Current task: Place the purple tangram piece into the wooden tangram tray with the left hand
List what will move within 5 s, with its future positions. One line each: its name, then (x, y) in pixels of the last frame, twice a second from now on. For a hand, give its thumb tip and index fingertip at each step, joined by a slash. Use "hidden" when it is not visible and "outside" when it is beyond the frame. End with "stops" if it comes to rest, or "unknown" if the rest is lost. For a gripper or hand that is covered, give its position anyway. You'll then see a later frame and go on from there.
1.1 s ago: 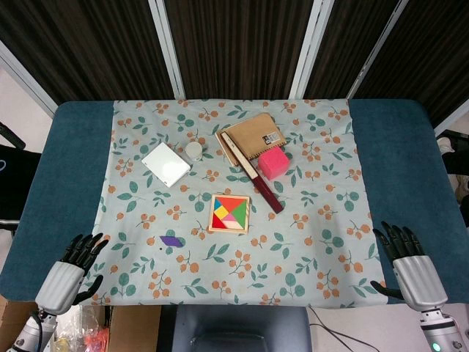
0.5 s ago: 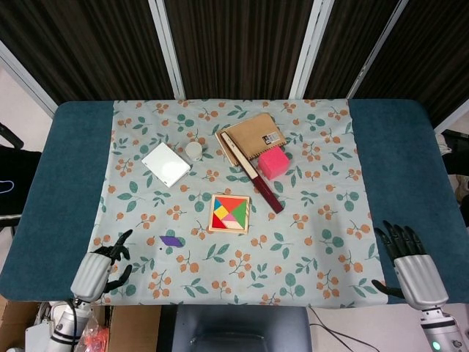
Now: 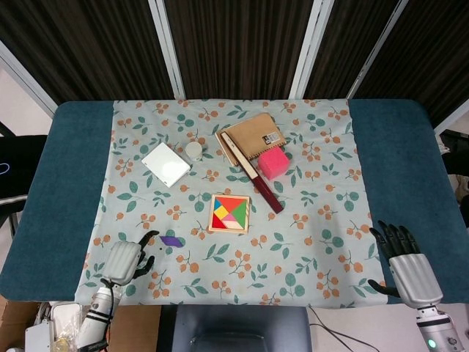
purple tangram piece: (171, 241) (171, 241) (171, 241) (171, 241) (184, 238) (214, 233) (229, 227) (233, 223) stops
left robot hand: (153, 257)/(158, 232) (166, 251)/(171, 234) (167, 247)/(171, 235) (167, 246)/(170, 235) (180, 243)/(182, 232) (209, 239)/(212, 227) (224, 232)/(228, 221) (230, 228)/(233, 217) (232, 229)/(235, 218) (231, 228)/(233, 217) (229, 228)/(232, 213)
right robot hand: (369, 281)/(370, 229) (369, 281)/(370, 229) (369, 281)/(370, 228) (369, 281)/(370, 228) (367, 282)/(368, 229) (371, 282)/(374, 228) (376, 281)/(381, 227) (378, 281)/(384, 226) (380, 281)/(385, 226) stops

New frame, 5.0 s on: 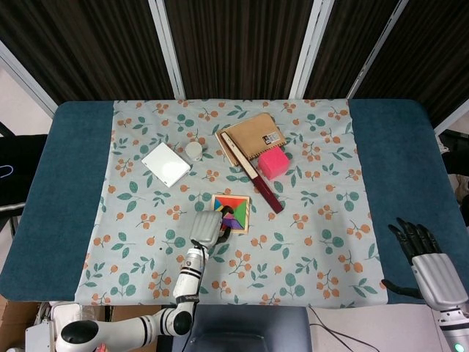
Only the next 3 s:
left robot hand: (229, 228)/(232, 213) (229, 230)/(233, 214) (225, 231)/(229, 217) (225, 232)/(229, 219) (228, 234)/(233, 218) (197, 244)/(203, 219) (149, 257)/(155, 224)
right robot hand: (382, 281)/(388, 225) (382, 281)/(388, 225) (382, 281)/(388, 225) (380, 281)/(387, 225) (381, 281)/(388, 225) (378, 283)/(382, 228) (372, 285)/(374, 232)

